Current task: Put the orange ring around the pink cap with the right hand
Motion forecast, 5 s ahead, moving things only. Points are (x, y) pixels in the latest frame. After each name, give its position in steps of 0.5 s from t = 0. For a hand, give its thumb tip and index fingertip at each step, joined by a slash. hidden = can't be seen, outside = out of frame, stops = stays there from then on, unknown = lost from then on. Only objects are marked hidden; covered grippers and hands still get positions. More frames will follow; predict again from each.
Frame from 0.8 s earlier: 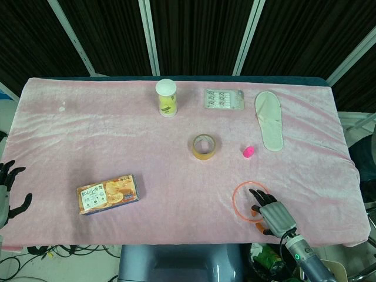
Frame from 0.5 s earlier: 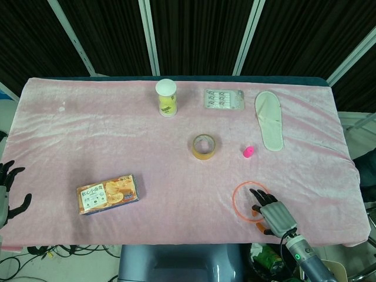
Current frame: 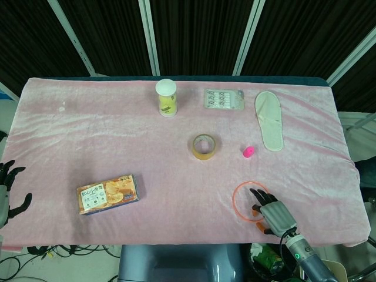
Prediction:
orange ring: (251, 201) (251, 201) (251, 201) (251, 201) (250, 201) (248, 201) (248, 202) (250, 198) (258, 180) (266, 160) (261, 151)
right robot hand: (258, 224)/(255, 215) (257, 223)/(255, 217) (256, 222)/(255, 218) (256, 222)/(256, 219) (256, 222)/(255, 220) (255, 222)/(255, 220) (255, 222)/(255, 219) (256, 219)/(256, 217) (263, 202)/(263, 199) (269, 182)/(270, 179) (264, 170)/(265, 168)

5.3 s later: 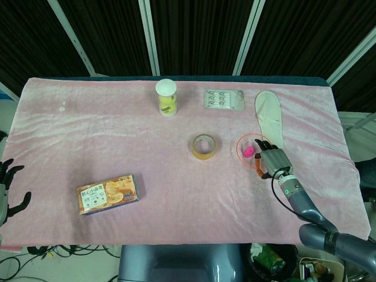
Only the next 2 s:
right robot hand: (257, 169)/(258, 167) (258, 172)/(256, 166) (266, 176)/(263, 165) (290, 196)/(289, 162) (306, 205)/(311, 172)

